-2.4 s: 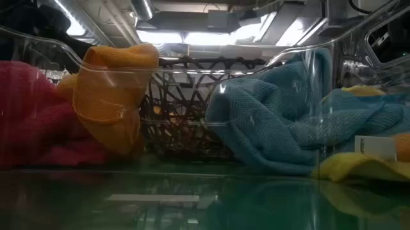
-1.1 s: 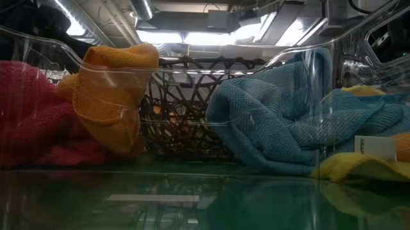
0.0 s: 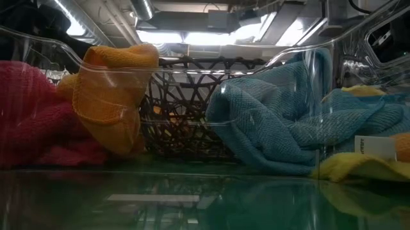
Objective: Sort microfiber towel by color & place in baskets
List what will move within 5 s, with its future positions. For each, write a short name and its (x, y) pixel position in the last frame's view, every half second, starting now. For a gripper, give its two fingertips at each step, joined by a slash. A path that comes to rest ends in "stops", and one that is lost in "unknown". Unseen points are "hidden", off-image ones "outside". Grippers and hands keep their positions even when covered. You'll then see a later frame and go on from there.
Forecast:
orange microfiber towel: hidden hidden hidden hidden hidden hidden (243, 37) (226, 36) (208, 69) (193, 50) (194, 40)
right gripper: (341, 67)/(350, 72) (320, 79)/(333, 85) (307, 89)/(321, 95) (305, 96)/(315, 100) (300, 94)/(306, 96) (281, 51)/(287, 52) (261, 9)/(268, 9) outside (209, 40)/(213, 43) (207, 11)/(211, 15) outside

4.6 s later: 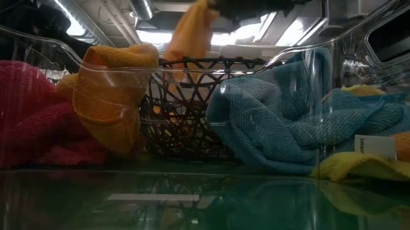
orange microfiber towel: (190, 43) (198, 47) (210, 87) (205, 123) stops
orange microfiber towel: (154, 120) (154, 120) (154, 120) (154, 120) (154, 120) (154, 120) (154, 120) (154, 120) (158, 108) (177, 78) (197, 48)
left gripper: (106, 56)/(99, 59) (106, 56)/(100, 59) (109, 54)/(101, 59) (118, 48)/(101, 62) (126, 62)/(100, 73) (149, 85)/(121, 92) (155, 106)/(132, 110) (149, 111)/(140, 113) (151, 79)/(146, 81) (184, 27)/(177, 29) outside
right gripper: (207, 3)/(210, 8) outside (222, 11)/(242, 18) (227, 11)/(241, 18) (230, 12)/(243, 18) (237, 16)/(250, 18) (238, 17)/(251, 18) (238, 17)/(251, 18) outside (277, 13)/(298, 18) (302, 37)/(314, 43)

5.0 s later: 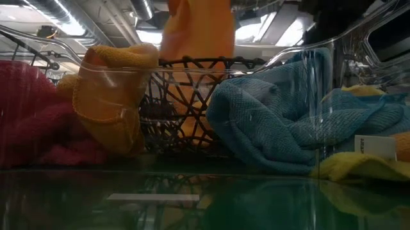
orange microfiber towel: (197, 48) (189, 29) (208, 67) (206, 97) (205, 100) stops
teal microfiber towel: hidden hidden hidden hidden hidden hidden hidden hidden hidden (266, 58) (257, 42)
left gripper: outside outside (215, 0)/(184, 14) (222, 56)/(189, 57) (219, 69)/(198, 69) (221, 69)/(200, 69) (221, 68)/(203, 69) (227, 54)/(214, 57) (236, 34)/(228, 39) (241, 22)/(225, 30) (243, 10)/(213, 23)
right gripper: (302, 37)/(314, 43) (299, 24)/(314, 37) (299, 24)/(314, 37) (296, 25)/(311, 39) (281, 34)/(300, 51) (272, 65)/(292, 70) (272, 68)/(282, 71) (276, 54)/(280, 57) (275, 32)/(279, 36) (264, 21)/(268, 24) (256, 4)/(261, 5)

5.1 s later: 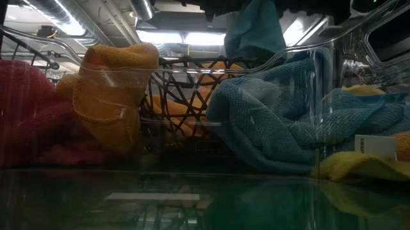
teal microfiber towel: (256, 38) (256, 36) (238, 32) (184, 47) (127, 70) hidden hidden hidden hidden hidden hidden
left gripper: (243, 8)/(210, 21) (243, 7)/(211, 20) (226, 3)/(208, 8) (181, 13)/(174, 14) (133, 37)/(125, 40) (113, 71)/(98, 73) (117, 74)/(97, 76) (118, 75)/(99, 76) (121, 76)/(98, 77) (122, 77)/(96, 77) (117, 78)/(96, 78)
right gripper: (255, 0)/(260, 1) (255, 0)/(262, 1) (250, 2)/(256, 9) (258, 22)/(263, 25) (274, 48)/(278, 40) stops

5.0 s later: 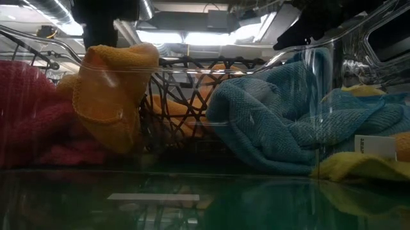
pale grey-green towel: hidden hidden hidden hidden (124, 51) (134, 40) (129, 45) (134, 60) (138, 63) hidden hidden
left gripper: (117, 78)/(96, 78) (103, 77)/(93, 78) (97, 70)/(90, 72) (114, 42)/(108, 44) (136, 9)/(131, 10) (133, 0)/(127, 0) (133, 0)/(126, 1) (146, 20)/(141, 19) (146, 30)/(138, 30) (137, 49)/(124, 50) (128, 67)/(110, 69)

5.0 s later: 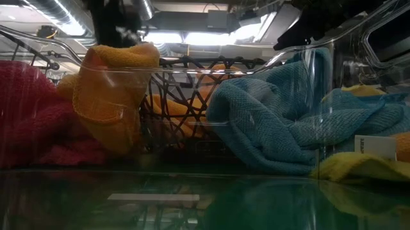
left gripper: (128, 67)/(110, 69) (115, 75)/(98, 75) (120, 76)/(104, 76) (129, 75)/(113, 76) (139, 74)/(122, 75) (144, 75)/(130, 77) (145, 75)/(131, 77) (145, 75)/(131, 77) (150, 73)/(137, 74) (164, 67)/(152, 69) (178, 61)/(167, 63)
right gripper: (274, 48)/(278, 40) (274, 48)/(279, 41) (278, 52)/(285, 48) (283, 56)/(294, 57) (288, 60)/(302, 66) (293, 86)/(310, 91) (292, 95)/(305, 99) (293, 100)/(299, 102) (285, 90)/(289, 93) (264, 66)/(267, 69) (242, 42)/(246, 45)

